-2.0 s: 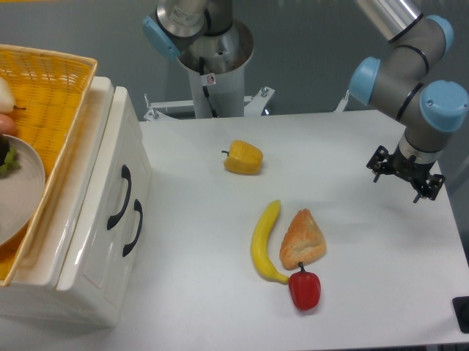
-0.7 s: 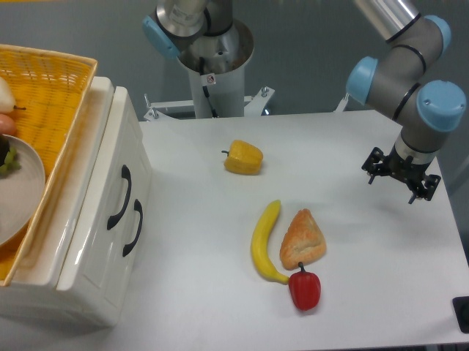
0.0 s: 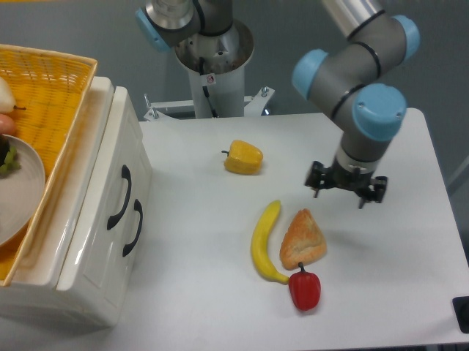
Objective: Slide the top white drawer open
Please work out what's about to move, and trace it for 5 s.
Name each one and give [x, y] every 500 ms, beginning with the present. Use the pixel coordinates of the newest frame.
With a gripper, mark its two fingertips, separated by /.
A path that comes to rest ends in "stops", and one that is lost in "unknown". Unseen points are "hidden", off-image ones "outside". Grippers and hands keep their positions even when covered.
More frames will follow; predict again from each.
gripper: [357, 203]/[316, 193] [283, 200]/[240, 193] [211, 205]/[168, 195] [183, 206]/[142, 195] [178, 206]/[138, 195] [160, 203]/[120, 191] [158, 203]/[119, 191] [156, 204]/[120, 192] [148, 203]/[122, 196] [141, 202]/[120, 195] [133, 201]/[119, 197]

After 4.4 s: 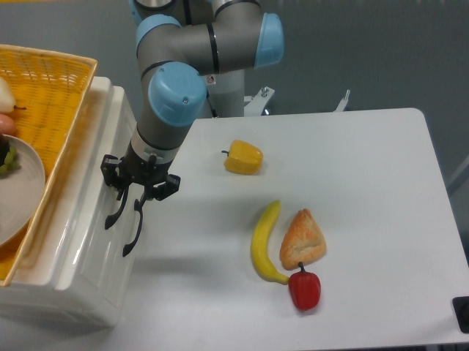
top white drawer: [57, 197] [58, 197] [58, 197] [61, 198] [70, 199] [82, 200] [105, 203] [129, 205] [151, 208] stops
white drawer cabinet: [53, 208] [53, 208] [53, 208] [53, 208] [53, 208] [53, 208] [53, 208] [55, 210] [63, 216] [67, 220] [68, 220]
yellow basket with plate and food: [22, 161] [22, 161] [22, 161] [22, 161] [22, 161] [22, 161] [22, 162] [24, 163] [33, 171] [38, 175] [39, 175]
gripper: [142, 202]/[120, 196] [133, 201]/[119, 197] [129, 200]/[123, 198] [129, 199]/[126, 198] [134, 200]/[131, 199] [154, 203]/[151, 202] [180, 206]/[177, 205] [205, 209]/[202, 208] [234, 213]/[231, 212] [251, 214]/[232, 211] [264, 213]/[228, 207]

